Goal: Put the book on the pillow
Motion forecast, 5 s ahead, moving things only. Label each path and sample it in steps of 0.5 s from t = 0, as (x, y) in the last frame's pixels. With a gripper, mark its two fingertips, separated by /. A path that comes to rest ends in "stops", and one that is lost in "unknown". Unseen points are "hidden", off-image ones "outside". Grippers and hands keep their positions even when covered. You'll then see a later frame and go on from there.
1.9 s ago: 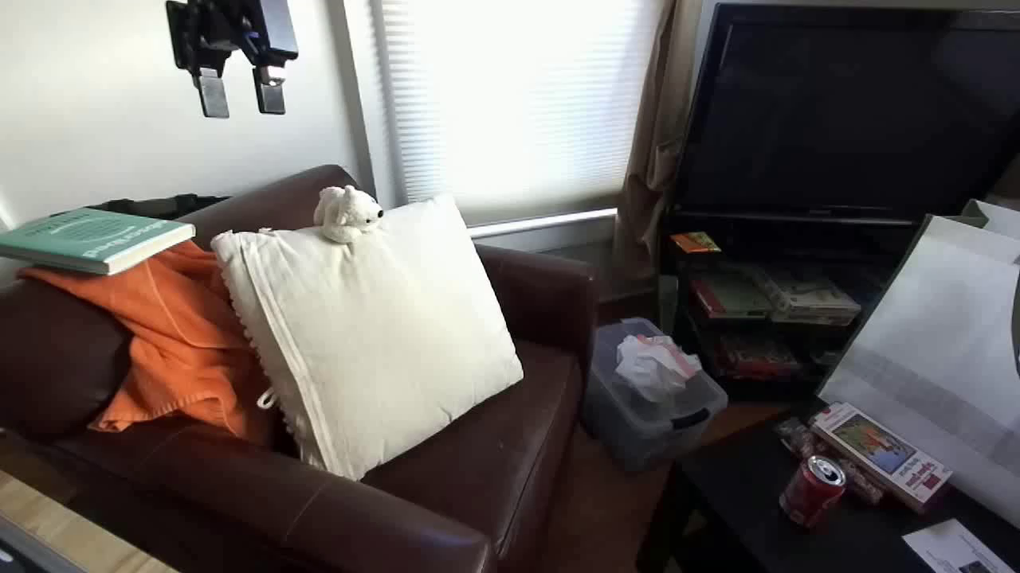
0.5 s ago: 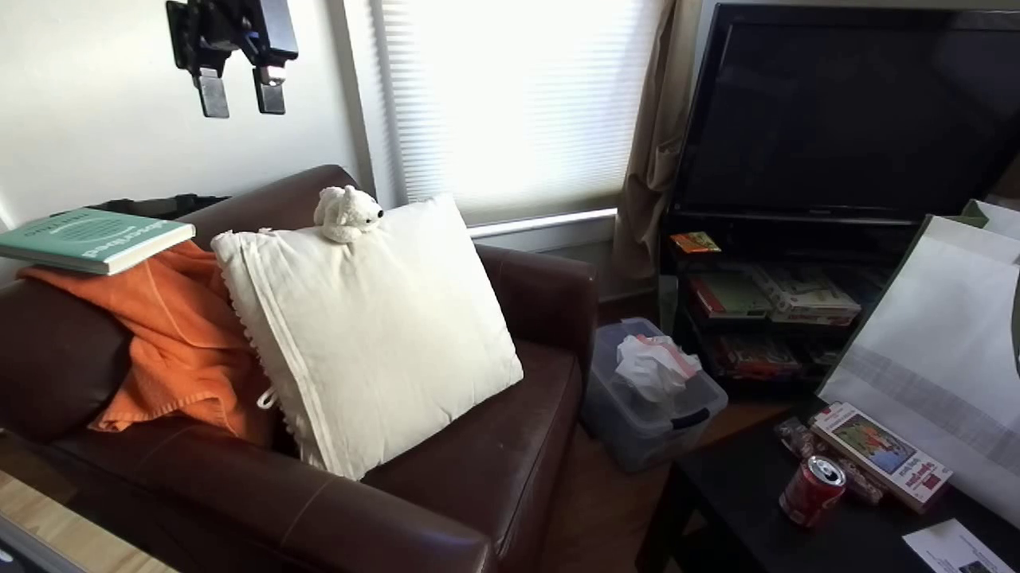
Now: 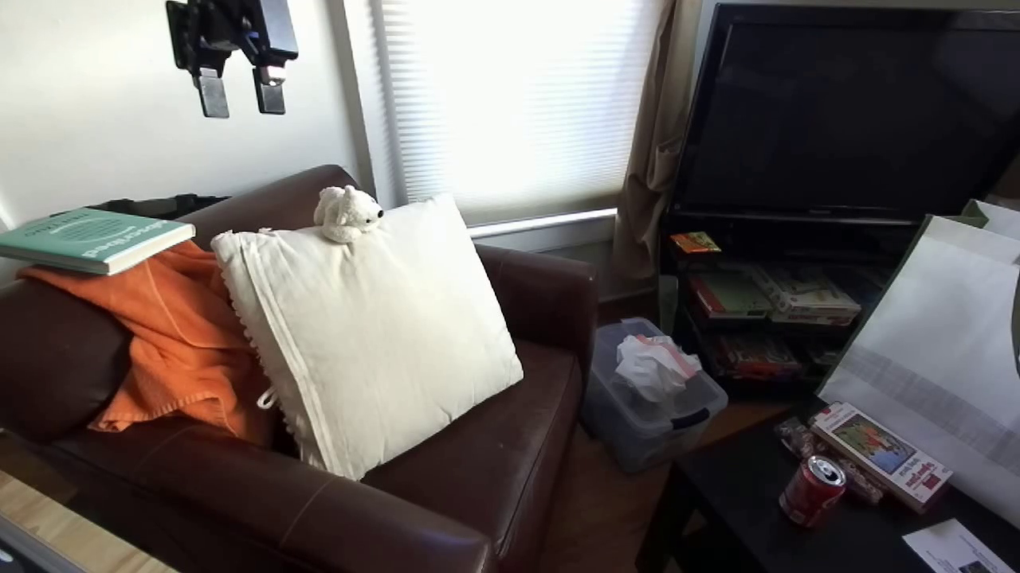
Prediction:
gripper: (275, 114)/(222, 119) (275, 114)/(222, 119) (275, 114)/(222, 119) (275, 114)/(222, 119) (275, 114)/(222, 119) (275, 114)/(222, 119) (272, 110)/(218, 116) (248, 78)/(184, 90) (242, 77)/(176, 90) (249, 85)/(179, 95) (244, 110)/(177, 116)

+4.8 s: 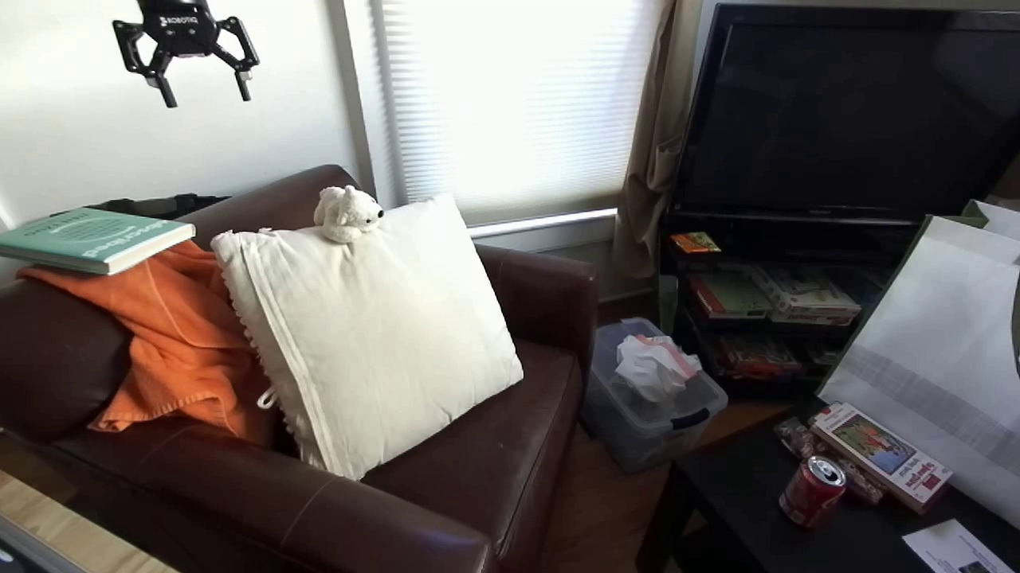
gripper: (247, 102)/(179, 109) (228, 117)/(163, 119) (225, 115)/(160, 116) (221, 120)/(161, 121) (191, 160)/(138, 157) (171, 181)/(116, 171) (175, 198)/(125, 180) (188, 230)/(142, 207) (194, 223)/(149, 195) (189, 234)/(143, 202) (194, 236)/(148, 205)

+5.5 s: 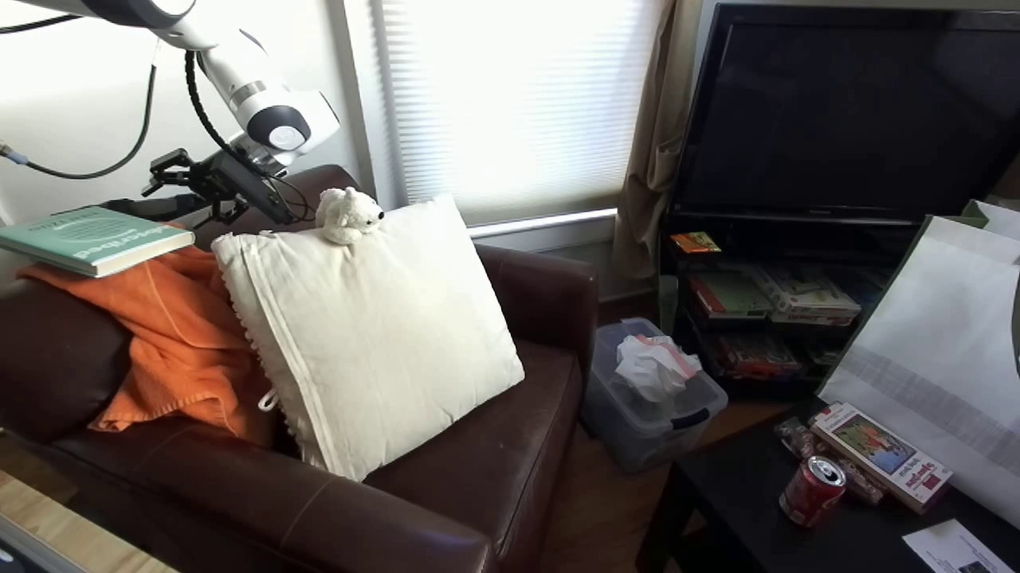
green book: (94, 239) (94, 239) (94, 239) (94, 238) (98, 233) (102, 228) (111, 218) (131, 196) (151, 173) (171, 169) (191, 177)
white plush bear: (347, 215) (347, 215) (347, 215) (347, 215) (347, 215) (347, 216) (349, 217) (357, 217) (364, 218) (373, 223) (384, 231)
gripper: (193, 229)/(146, 200) (198, 226)/(152, 198) (194, 232)/(150, 201) (188, 244)/(146, 211) (161, 250)/(133, 223) (142, 244)/(132, 231) (171, 214)/(161, 203) (193, 171)/(183, 159) (196, 176)/(187, 163) (210, 191)/(202, 178) (226, 208)/(220, 195)

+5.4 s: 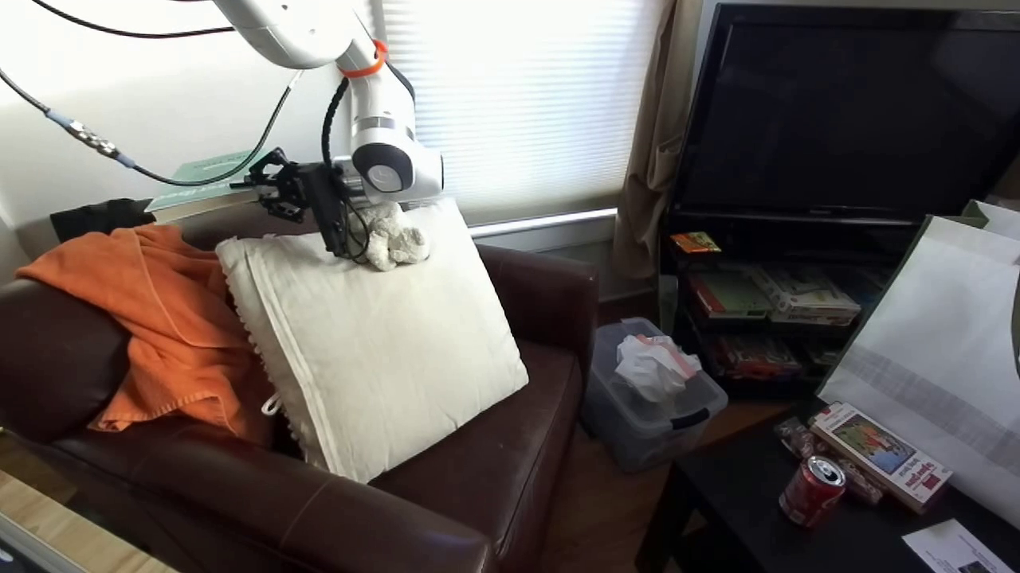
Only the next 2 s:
green book: (207, 183) (205, 186) (206, 192) (231, 215) (256, 237)
gripper: (238, 205)/(231, 192) (223, 170)/(216, 155) (233, 216)/(229, 200) (256, 231)/(252, 216) (289, 251)/(287, 235)

